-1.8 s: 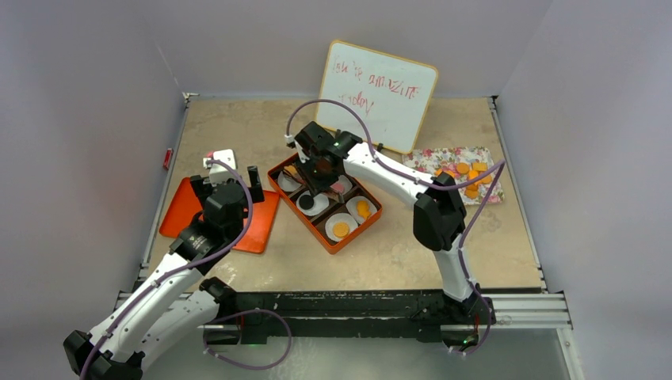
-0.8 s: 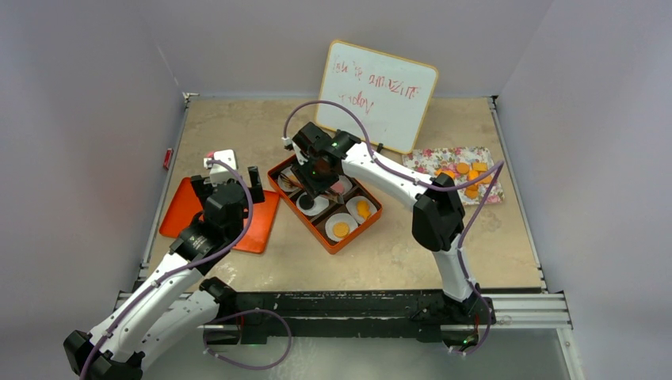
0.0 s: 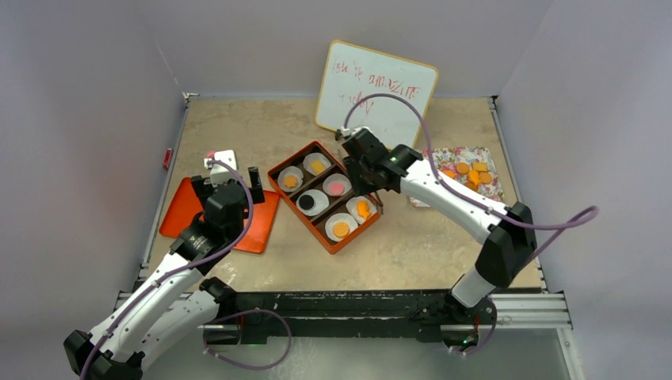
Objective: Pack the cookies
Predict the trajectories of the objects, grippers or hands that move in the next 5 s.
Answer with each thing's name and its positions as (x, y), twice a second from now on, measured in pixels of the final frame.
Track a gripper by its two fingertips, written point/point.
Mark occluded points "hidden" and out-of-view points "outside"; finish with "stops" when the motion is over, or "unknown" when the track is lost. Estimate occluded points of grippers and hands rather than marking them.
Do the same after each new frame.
metal tongs: (364, 186) (402, 199) (420, 214) (416, 226) stops
robot's left gripper: (215, 183)/(251, 177) (215, 184)/(252, 178) (216, 184)/(252, 178) (216, 184)/(253, 179) (219, 185)/(255, 180) (219, 193)/(253, 185) (205, 233)/(228, 208) (215, 260)/(228, 232) (216, 256)/(221, 239) (216, 251)/(218, 243) (220, 250)/(220, 248)
robot's right gripper: (358, 188)/(371, 184) (408, 204)/(422, 206) (409, 220)/(424, 224) (404, 232)/(422, 238) (399, 232)/(423, 239) (400, 221)/(427, 229) (400, 210)/(430, 212) (396, 208)/(426, 205) (395, 210)/(425, 206) (393, 212)/(421, 206) (382, 214)/(408, 204)

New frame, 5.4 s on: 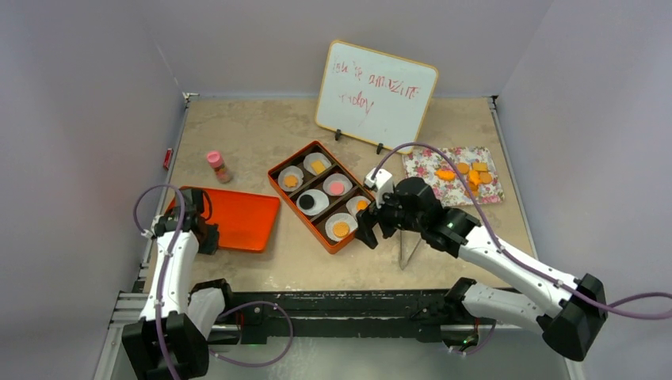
orange tin lid: (220, 218) (224, 218) (235, 222) (246, 225) (250, 224) (253, 222) (270, 202) (306, 163) (329, 170) (326, 156) (318, 141)
robot's left gripper: (215, 246)/(215, 245) (210, 244)/(210, 243) (214, 249)/(215, 248) (219, 249)/(220, 248) (223, 245)/(224, 244) (191, 209)/(202, 192) (174, 198)/(192, 175) (202, 192)/(218, 172) (240, 187)/(248, 167) (264, 183)/(270, 163) (286, 178)/(290, 158)
robot's right gripper: (354, 232)/(373, 211) (320, 245)/(326, 214) (287, 259)/(282, 227) (273, 256)/(266, 235) (264, 242)/(263, 238) (267, 236)/(266, 232) (283, 218)/(284, 214) (325, 177)/(328, 175) (339, 161)/(343, 160) (349, 138)/(352, 138) (350, 125)/(353, 126)

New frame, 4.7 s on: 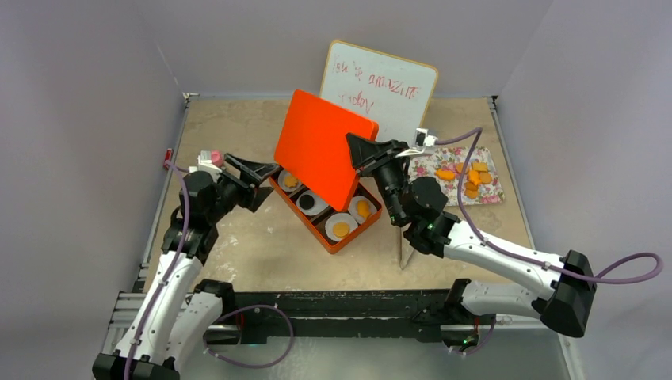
orange tin lid: (323, 147) (316, 138) (317, 137) (319, 139) (315, 166) (318, 179) (324, 173) (327, 176) (327, 183) (325, 187) (323, 193)
robot's left gripper: (272, 186)/(277, 165) (294, 170)/(296, 152) (295, 158)/(293, 147) (291, 149)/(290, 146) (293, 161)/(293, 158) (299, 170)/(300, 167) (308, 156)/(309, 153) (313, 169)/(314, 166) (308, 180)/(309, 177) (306, 186)/(307, 183) (301, 198)/(303, 192)
robot's right gripper: (350, 132)/(352, 132) (349, 125)/(351, 126) (355, 129)/(357, 130) (364, 153)/(367, 156) (367, 184)/(388, 189) (379, 200)/(410, 201) (388, 191)/(419, 191) (381, 185)/(410, 184) (365, 180)/(391, 178) (350, 185)/(371, 184) (342, 189)/(358, 187)

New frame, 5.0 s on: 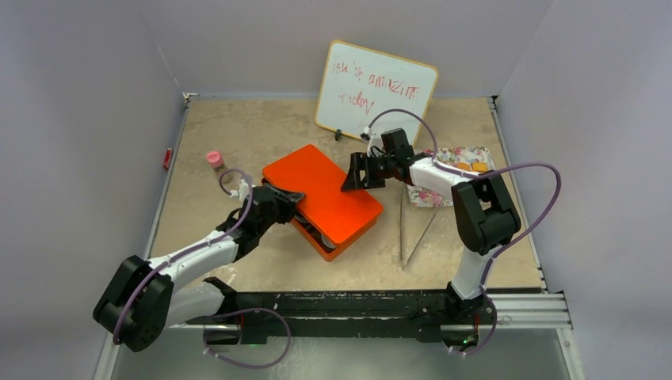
robot's left gripper: (300, 200)/(303, 194) (291, 212)/(299, 197) (283, 224)/(293, 206) (293, 218)/(300, 207) (293, 218)/(297, 212) (278, 225)/(285, 207) (259, 198)/(266, 181) (262, 195)/(267, 183) (265, 191)/(267, 186) (261, 192)/(262, 187) (265, 195)/(267, 191)
robot's right gripper: (342, 189)/(357, 188) (341, 191)/(355, 188) (338, 191)/(354, 187) (334, 192)/(351, 186) (334, 192)/(352, 185) (334, 191)/(352, 185) (335, 191)/(354, 186) (338, 194)/(356, 188) (343, 203)/(361, 197) stops

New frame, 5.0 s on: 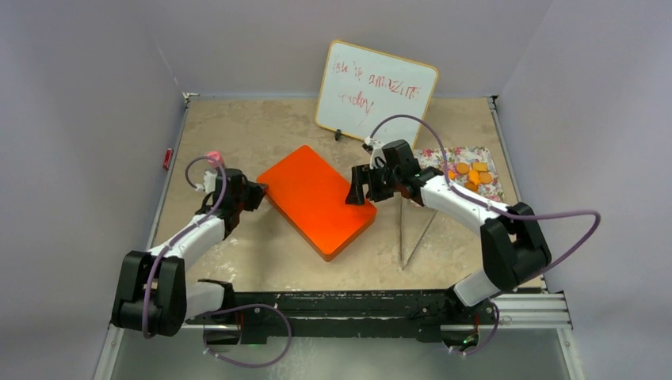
robot's left gripper: (265, 195)/(267, 191) (260, 213)/(266, 200) (255, 209)/(261, 196) (260, 202)/(262, 198) (260, 203)/(261, 200) (260, 204)/(262, 202) (253, 206)/(257, 201) (235, 191)/(254, 179) (210, 161)/(237, 152) (136, 158)/(175, 141) (129, 163)/(170, 146)
robot's right gripper: (346, 201)/(365, 196) (354, 190)/(374, 185) (361, 210)/(381, 206) (361, 213)/(381, 211) (362, 216)/(382, 214) (364, 217)/(385, 215) (363, 214)/(384, 212) (380, 201)/(408, 198) (430, 176)/(466, 178) (487, 166)/(530, 173) (488, 164)/(532, 171)

